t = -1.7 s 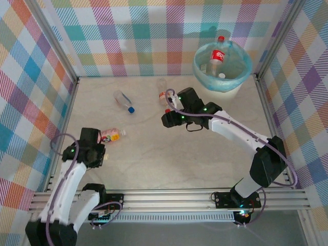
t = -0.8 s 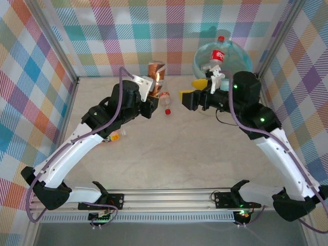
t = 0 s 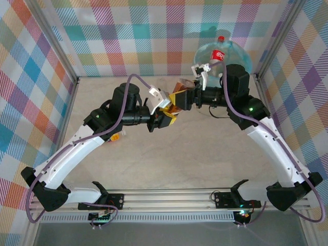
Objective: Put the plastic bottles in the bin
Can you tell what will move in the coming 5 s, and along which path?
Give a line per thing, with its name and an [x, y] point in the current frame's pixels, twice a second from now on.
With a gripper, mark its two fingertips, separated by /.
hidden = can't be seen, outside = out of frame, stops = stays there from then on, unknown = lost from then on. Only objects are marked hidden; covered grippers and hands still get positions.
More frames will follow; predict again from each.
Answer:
brown coffee bottle: [177, 98] [189, 76] hidden hidden hidden [208, 64] hidden [206, 63] stops
robot's left gripper: [172, 113]/[175, 117] [161, 100]/[172, 114] [142, 97]/[157, 110] [139, 103]/[155, 116] [140, 105]/[156, 118] [142, 105]/[158, 118] [143, 106]/[158, 118] [144, 106]/[159, 118] [133, 102]/[152, 109] [105, 122]/[119, 110] [112, 140]/[117, 122]
robot's right gripper: [170, 97]/[177, 89] [181, 75]/[190, 70] [195, 40]/[207, 39] [200, 52]/[211, 52] [206, 52]/[217, 55] [202, 57]/[213, 59] [198, 66]/[212, 67] [198, 58]/[217, 61] [192, 54]/[209, 55] [142, 89]/[157, 84] [150, 104]/[166, 98]

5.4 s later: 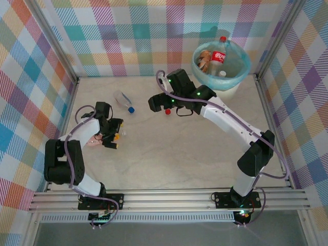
pink label bottle: [105, 137] [105, 136] [87, 111] [114, 109] [144, 109] [155, 112] [163, 107] [194, 79] [215, 61] [215, 66] [219, 69]
large Coca-Cola bottle: [217, 59] [217, 59] [217, 59] [217, 59] [217, 59] [217, 59] [217, 59] hidden hidden hidden [227, 64]
robot's left gripper: [117, 144]/[121, 128] [118, 141]/[122, 132] [101, 121]/[110, 113] [139, 114]/[146, 121] [153, 124]/[154, 136] [158, 131]/[158, 142] [151, 122]/[154, 142] [143, 113]/[151, 134] [138, 114]/[148, 133] stops
robot's right gripper: [152, 104]/[168, 98] [155, 107]/[171, 101] [155, 105]/[172, 99] [158, 91]/[170, 82] [156, 98]/[159, 88] [151, 97]/[153, 91] [161, 88]/[164, 83] [200, 39]/[218, 33] [209, 48]/[224, 44] [208, 59]/[222, 58] [214, 61]/[227, 62]

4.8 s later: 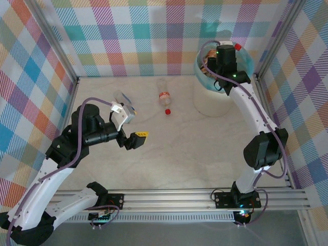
brown coffee bottle: [208, 61] [208, 61] [209, 61] [209, 61] [208, 61] [210, 65] [211, 68] [213, 67] [215, 66] stops
pink label bottle: [218, 68] [220, 69] [221, 68] [220, 68] [219, 71] hidden hidden hidden [222, 74] stops
large Coca-Cola bottle: [227, 64] [228, 65] [227, 64] hidden hidden hidden [229, 72] stops
robot's left gripper: [137, 114]/[148, 132] [140, 113]/[151, 131] [140, 114]/[151, 132] [141, 113]/[152, 130] [141, 113]/[152, 130] [141, 114]/[153, 131] [140, 113]/[152, 129] [121, 98]/[140, 100] [114, 106]/[128, 97] [119, 105]/[131, 98] [121, 106]/[129, 102]
robot's right gripper: [212, 61]/[226, 62] [216, 62]/[230, 63] [215, 63]/[230, 65] [213, 59]/[232, 61] [215, 53]/[223, 54] [214, 73]/[220, 74] [210, 67]/[221, 69] [199, 59]/[213, 60] [171, 90]/[184, 87] [171, 93]/[184, 90] [171, 93]/[184, 90]

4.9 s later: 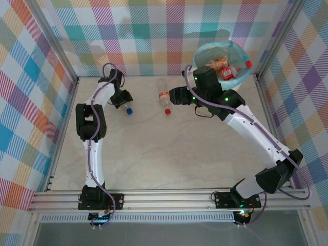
clear bottle with blue cap: [124, 101] [118, 88] [142, 88] [156, 99] [161, 97] [175, 81] [203, 48] hidden [208, 57] [209, 59] [210, 60]
robot's left gripper: [122, 106]/[129, 102] [117, 93]/[125, 91] [140, 91]/[149, 98] [152, 101]/[159, 110] [155, 103]/[162, 112] [145, 94]/[158, 110] [138, 96]/[152, 112] [133, 100]/[148, 115] stops
robot's right gripper: [171, 94]/[184, 91] [172, 86]/[186, 83] [167, 82]/[180, 74] [159, 88]/[168, 80] [158, 91]/[165, 86] [174, 69]/[184, 66] [194, 35]/[208, 33] [197, 43]/[210, 42] [203, 49]/[214, 50] [205, 50]/[217, 53] [206, 58]/[224, 63]

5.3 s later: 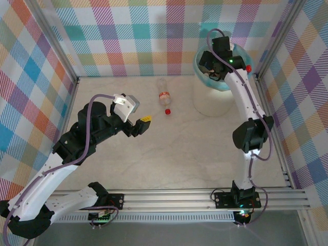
slim clear bottle with red cap: [164, 95] [164, 95] [164, 95] [164, 95] [163, 92] [160, 77] [157, 63] [167, 76] [186, 72] [209, 56] [228, 44]
robot's left gripper: [136, 102]/[150, 116] [135, 98]/[151, 109] [142, 97]/[158, 97] [155, 100]/[169, 98] [159, 105]/[170, 103] [157, 104]/[165, 103] [153, 79]/[162, 80] [166, 96]/[172, 101] [164, 98]/[171, 105] [142, 91]/[155, 101] [139, 95]/[153, 105]
robot's right gripper: [207, 60]/[225, 67] [199, 54]/[218, 62] [192, 61]/[216, 61] [211, 76]/[237, 74] [203, 78]/[227, 74] [202, 78]/[227, 74] [189, 78]/[211, 75] [166, 81]/[181, 80] [166, 79]/[174, 80] [213, 47]/[225, 50] [220, 40]/[233, 44]

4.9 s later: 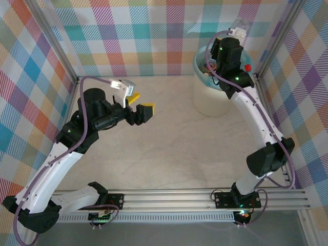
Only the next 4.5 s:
slim clear bottle with red cap: [228, 44] [225, 50] [224, 56] [223, 58] [223, 58] [224, 59] [225, 60] stops
robot's left gripper: [140, 95]/[154, 104] [139, 96]/[153, 105] [137, 97]/[151, 106] [137, 97]/[151, 105] [138, 99]/[152, 107] [139, 100]/[154, 108] [140, 101]/[154, 108] [140, 101]/[154, 107] [136, 100]/[151, 106] [133, 101]/[148, 106]
robot's right gripper: [221, 40]/[233, 44] [217, 46]/[229, 53] [213, 55]/[229, 67] [220, 42]/[235, 53] [208, 46]/[218, 50] [213, 52]/[221, 55] [215, 51]/[223, 56] [215, 56]/[223, 62] [215, 58]/[228, 64] [203, 53]/[210, 55]

